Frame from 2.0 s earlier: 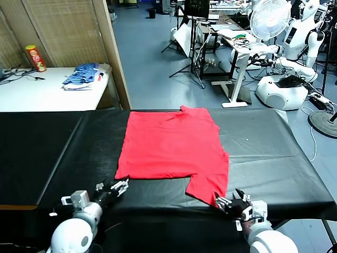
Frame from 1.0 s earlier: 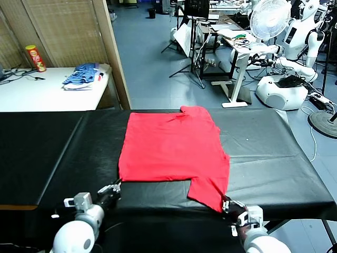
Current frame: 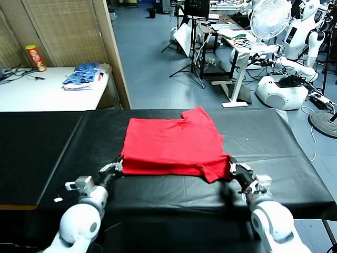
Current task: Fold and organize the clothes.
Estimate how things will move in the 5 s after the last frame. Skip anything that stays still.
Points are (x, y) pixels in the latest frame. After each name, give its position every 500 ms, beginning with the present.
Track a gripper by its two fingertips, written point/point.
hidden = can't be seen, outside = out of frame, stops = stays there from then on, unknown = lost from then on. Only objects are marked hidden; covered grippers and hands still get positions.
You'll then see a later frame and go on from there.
red T-shirt: (175, 146) (175, 145) (174, 144) (175, 145) (174, 151) (172, 159) (172, 162) stops
robot's left gripper: (123, 155)/(125, 155) (119, 155)/(128, 154) (115, 166)/(133, 165) (123, 169)/(126, 169) (114, 181)/(116, 181) (103, 187)/(114, 188) (108, 159)/(128, 159) (121, 133)/(138, 133) (122, 130)/(138, 129) (128, 132)/(135, 132) (132, 130)/(133, 130)
robot's right gripper: (225, 150)/(224, 150) (232, 154)/(214, 158) (227, 168)/(219, 170) (229, 172)/(227, 173) (231, 190)/(228, 191) (244, 183)/(223, 187) (245, 136)/(225, 138) (228, 126)/(211, 128) (219, 126)/(204, 126) (213, 128)/(203, 128) (209, 121)/(208, 121)

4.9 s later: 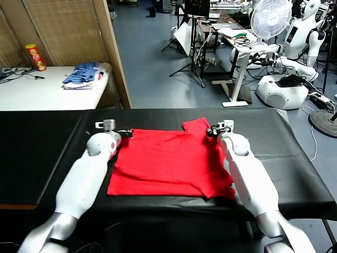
red T-shirt: (172, 162) (171, 162) (170, 168) (170, 174) (170, 175) (170, 176) (170, 176) (170, 176) (168, 171) (166, 166) (164, 166)
robot's left gripper: (132, 131)/(134, 131) (126, 129)/(128, 128) (118, 141)/(119, 141) (114, 154)/(116, 154) (110, 162)/(112, 162) (113, 168)/(114, 168) (105, 160)/(123, 161) (114, 162)/(132, 162) (120, 159)/(122, 160) (114, 147)/(123, 148) (105, 158)/(124, 157)
robot's right gripper: (209, 123)/(208, 123) (216, 126)/(215, 126) (219, 145)/(218, 145) (222, 158)/(221, 159) (223, 163)/(221, 164) (225, 164)/(221, 165) (238, 150)/(219, 152) (226, 152)/(213, 153) (216, 145)/(215, 145) (228, 145)/(212, 146) (231, 147)/(213, 148)

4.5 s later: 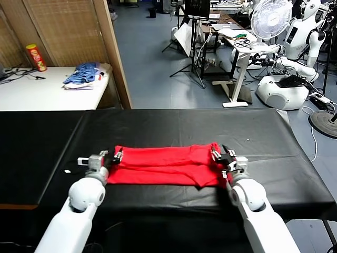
red T-shirt: (166, 166) (164, 166) (162, 166) (158, 165) (154, 164) (149, 163) stops
robot's left gripper: (114, 147)/(123, 148) (105, 158)/(124, 157) (115, 167)/(125, 166) (94, 157)/(97, 157) (106, 152)/(108, 152) (152, 154)/(154, 155) (157, 153)/(165, 154) (136, 145)/(156, 146) (115, 155)/(135, 154) (115, 158)/(132, 154) (121, 164)/(132, 158)
robot's right gripper: (228, 145)/(212, 146) (231, 147)/(213, 148) (232, 147)/(213, 148) (235, 147)/(215, 148) (237, 148)/(217, 150) (241, 151)/(220, 152) (233, 149)/(213, 152) (199, 147)/(180, 153) (187, 144)/(171, 153) (197, 139)/(179, 146) (199, 143)/(179, 146)

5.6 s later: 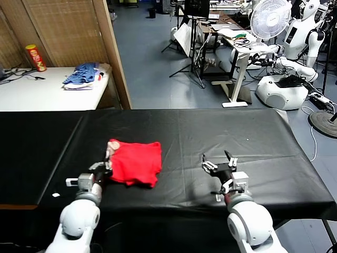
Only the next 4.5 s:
red T-shirt: (134, 163) (83, 149) (118, 161) (128, 166) (133, 165) (146, 160) (156, 157) stops
robot's left gripper: (113, 157)/(115, 157) (74, 134)/(76, 135) (135, 159)/(137, 159) (146, 146)/(167, 154) (136, 150)/(159, 158) (129, 157)/(151, 164) (120, 164)/(142, 168) (106, 181)/(129, 183) (90, 200)/(114, 201) (91, 199)/(115, 200)
robot's right gripper: (224, 150)/(203, 152) (230, 151)/(208, 153) (224, 153)/(203, 156) (187, 163)/(169, 166) (164, 161)/(156, 162) (178, 141)/(177, 142) (204, 139)/(185, 149) (235, 174)/(212, 177) (244, 201)/(219, 202) (242, 204)/(217, 205)

